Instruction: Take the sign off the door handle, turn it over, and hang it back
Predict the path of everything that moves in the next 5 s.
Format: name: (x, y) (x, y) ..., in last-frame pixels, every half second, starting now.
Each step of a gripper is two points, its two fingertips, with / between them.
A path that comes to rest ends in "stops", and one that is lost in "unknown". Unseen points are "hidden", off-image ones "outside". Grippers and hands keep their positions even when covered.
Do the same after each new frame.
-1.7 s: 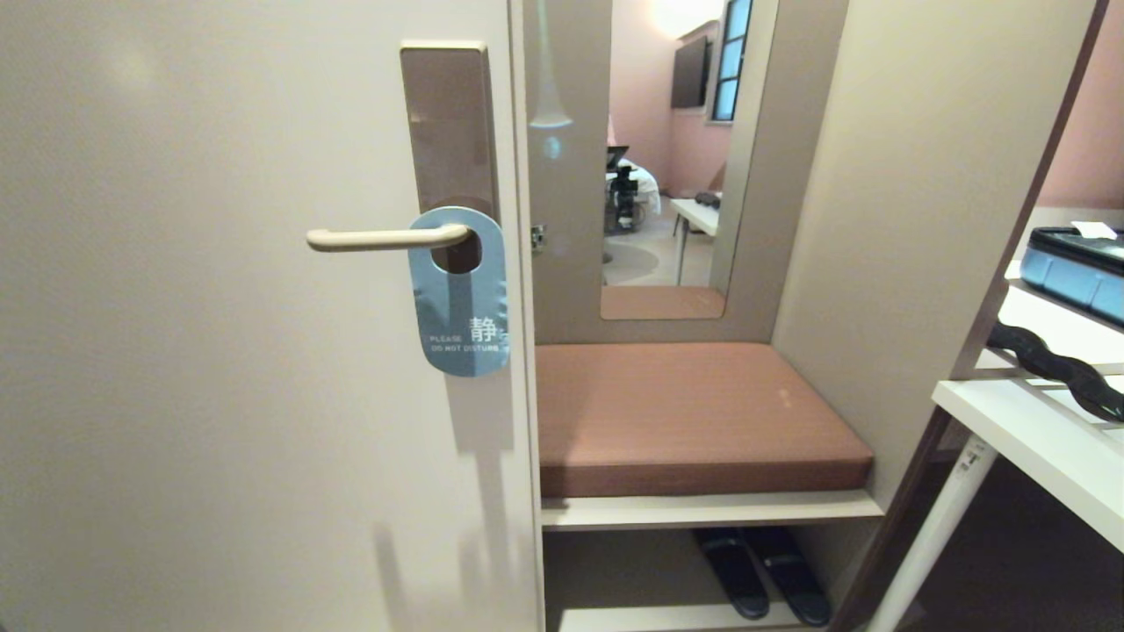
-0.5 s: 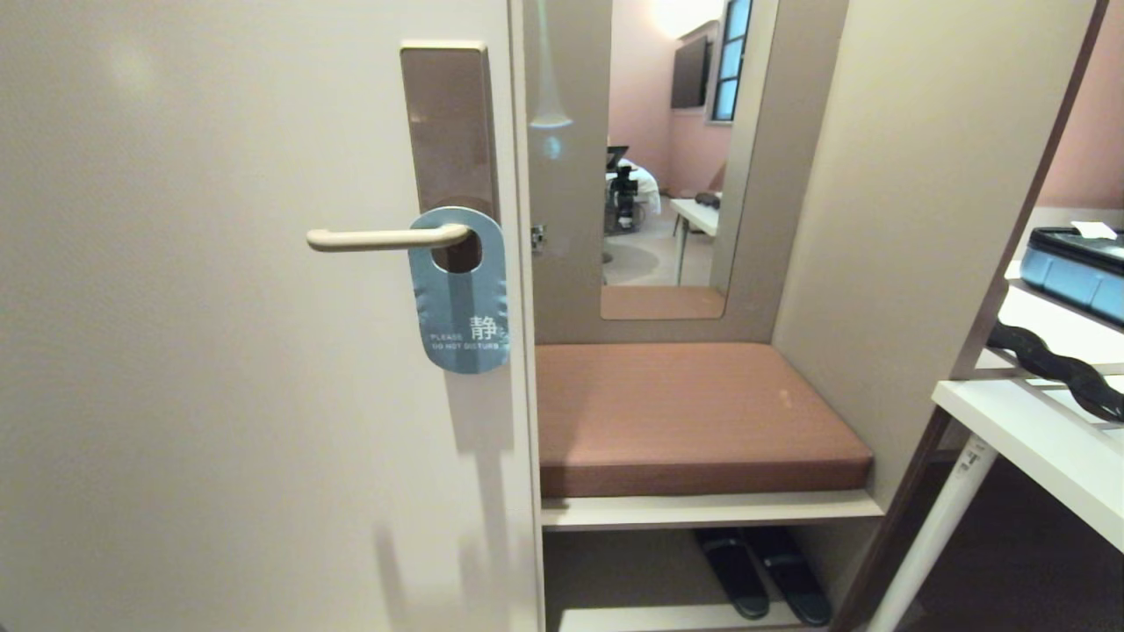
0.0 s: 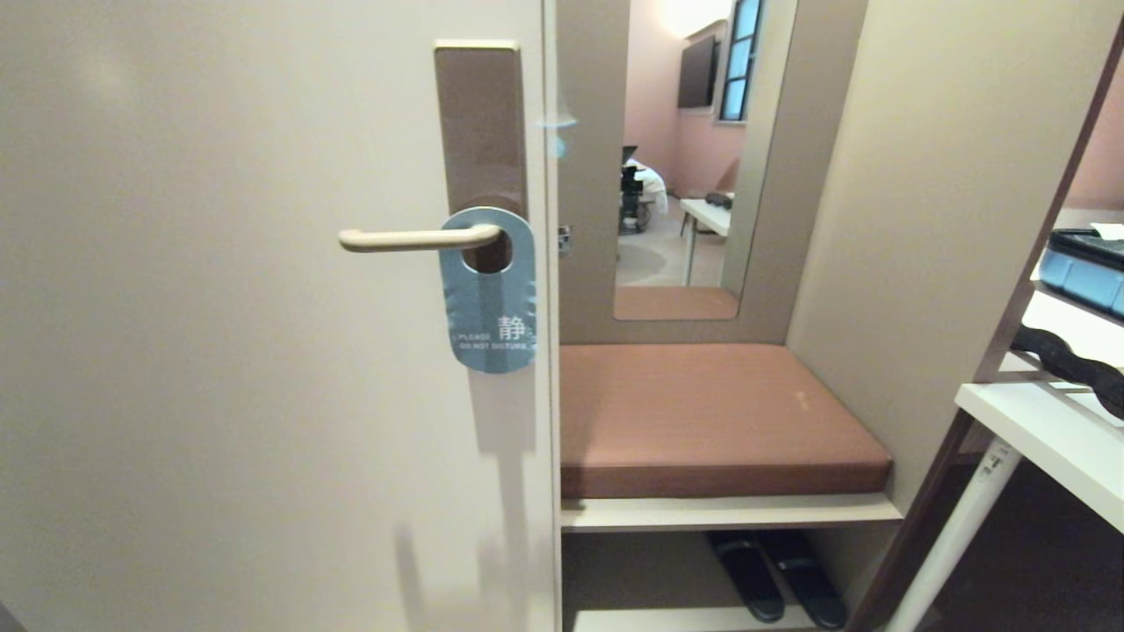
blue do-not-disturb sign: (488, 291) (595, 291) (620, 292) (632, 293) stops
robot's right gripper: outside outside outside outside outside outside outside outside outside (1091, 402)/(1093, 402) (933, 329)/(934, 328)

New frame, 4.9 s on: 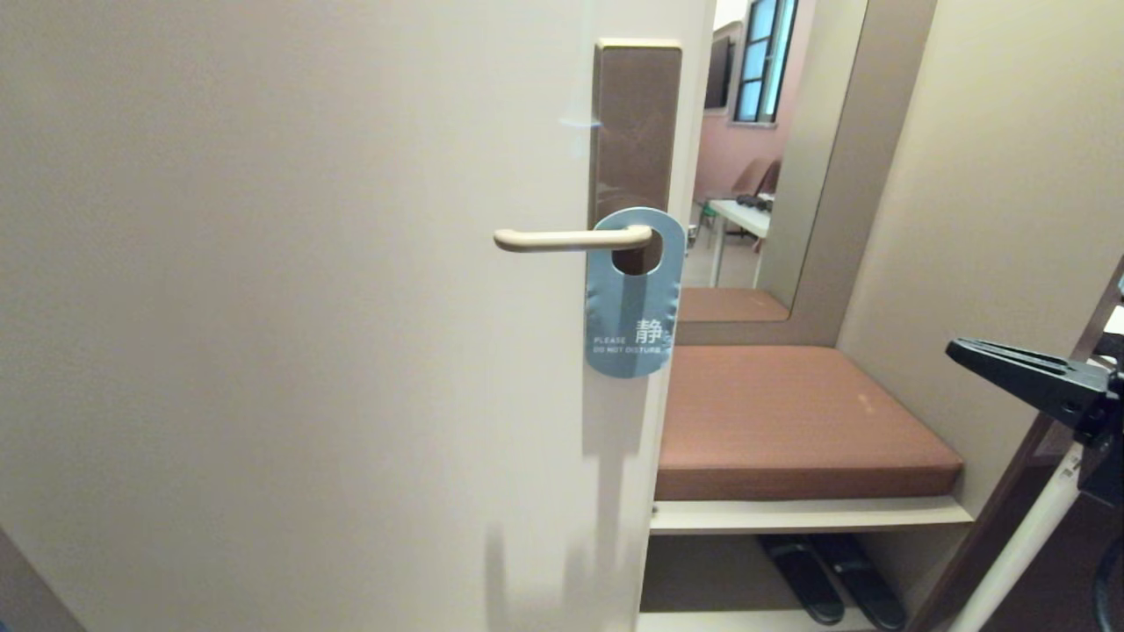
robot's right gripper: (951, 338)/(952, 337) (851, 322)/(851, 321) (761, 363)/(761, 361) (733, 366)/(733, 364) (721, 371)/(722, 344) (708, 385)/(708, 329) (701, 406)/(697, 334) (697, 406)/(693, 331) (685, 397)/(683, 323) (673, 404)/(670, 330) (662, 395)/(660, 321)

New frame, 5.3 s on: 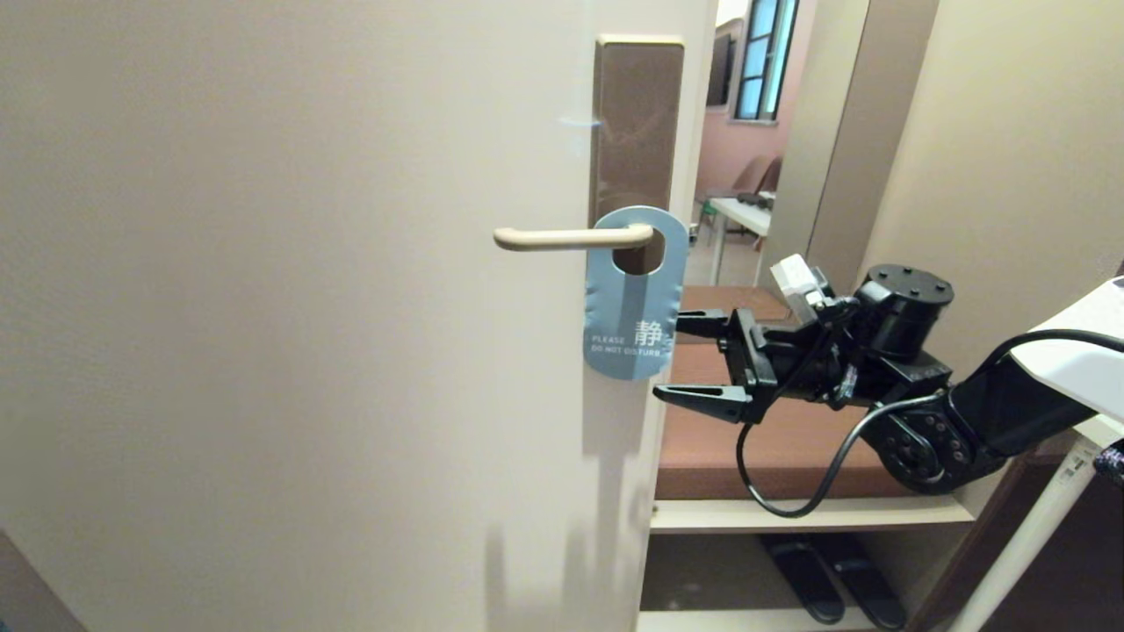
robot's right gripper: (656, 385)/(654, 314) (641, 390)/(639, 317) (627, 383)/(625, 310) (623, 373)/(622, 301) (622, 371)/(621, 300) (618, 362)/(617, 294) (616, 344)/(617, 298) (617, 318)/(617, 316) stops

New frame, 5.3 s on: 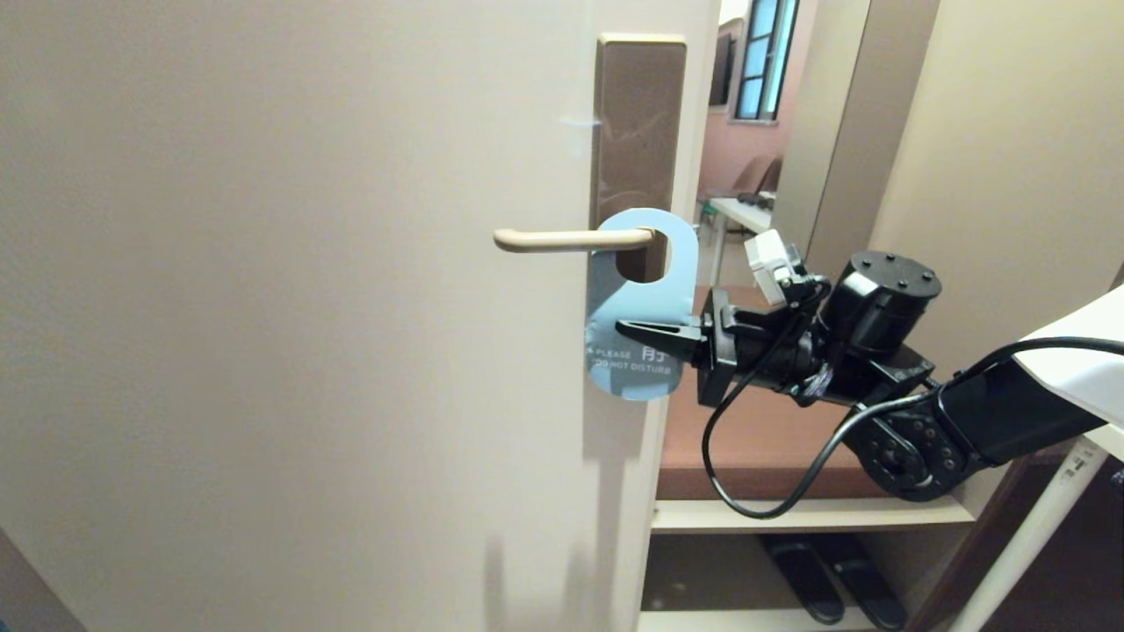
blue do-not-disturb sign: (641, 304) (635, 305) (629, 305) (627, 302) (623, 303) (618, 305) (617, 303) (618, 302) (606, 304) (583, 305) (556, 305)
robot's right gripper: (616, 323)/(616, 321) (611, 334)/(611, 332) (602, 330)/(603, 328) (606, 321)/(608, 319) (600, 326)/(602, 324) (590, 325)/(592, 323) (594, 320)/(596, 318) (593, 322)/(595, 321) (581, 329)/(584, 327) (563, 339)/(566, 337) (545, 333)/(547, 331)

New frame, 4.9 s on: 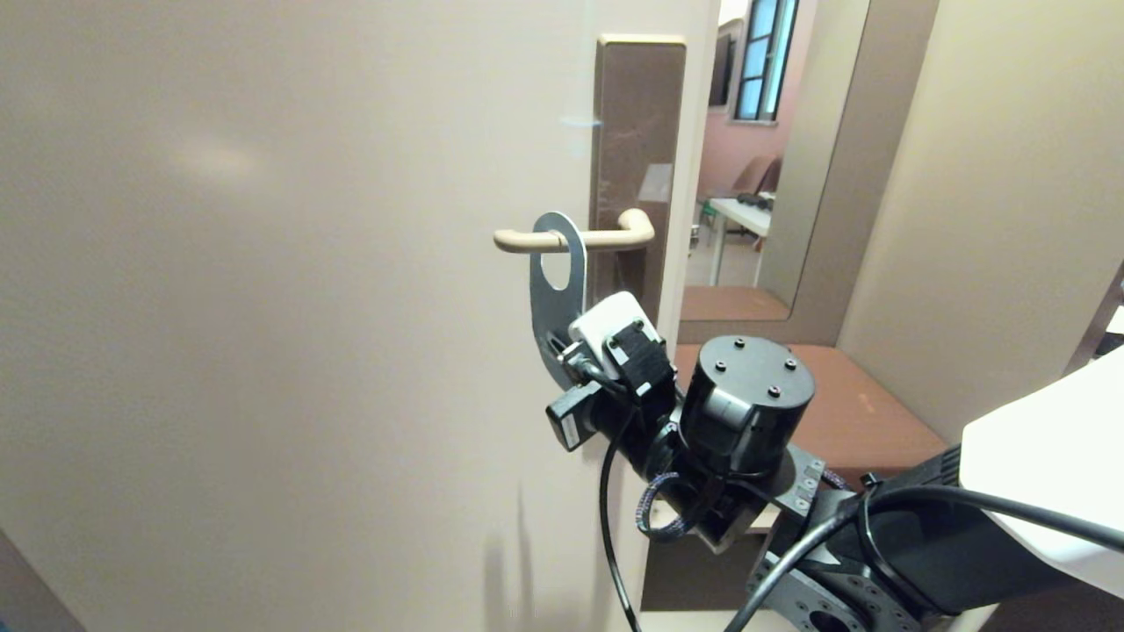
blue do-not-disturb sign: (560, 305) (531, 305) (503, 305) (494, 320) (534, 359) (623, 394) (743, 404) (846, 392) (935, 405) (1012, 477) (1083, 580)
robot's right gripper: (547, 332)/(549, 331) (528, 324)/(531, 322) (509, 319)/(512, 318) (497, 327)/(499, 325) (534, 375)/(536, 373) (622, 410)/(624, 408) (740, 422)/(742, 420) (840, 403)/(843, 402) (931, 425)/(934, 424) (1010, 461)/(1014, 460) (1097, 603)/(1101, 602)

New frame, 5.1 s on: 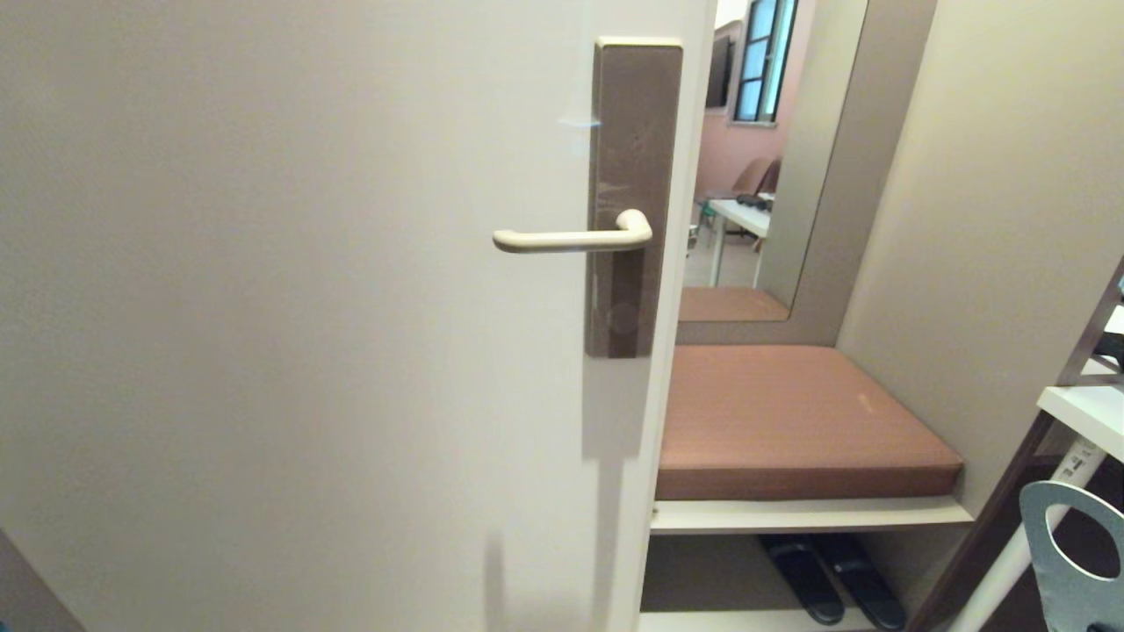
blue do-not-disturb sign: (1092, 593) (1119, 613) (1122, 621) stops
robot's right gripper: (1098, 623)/(1102, 622) outside outside stops

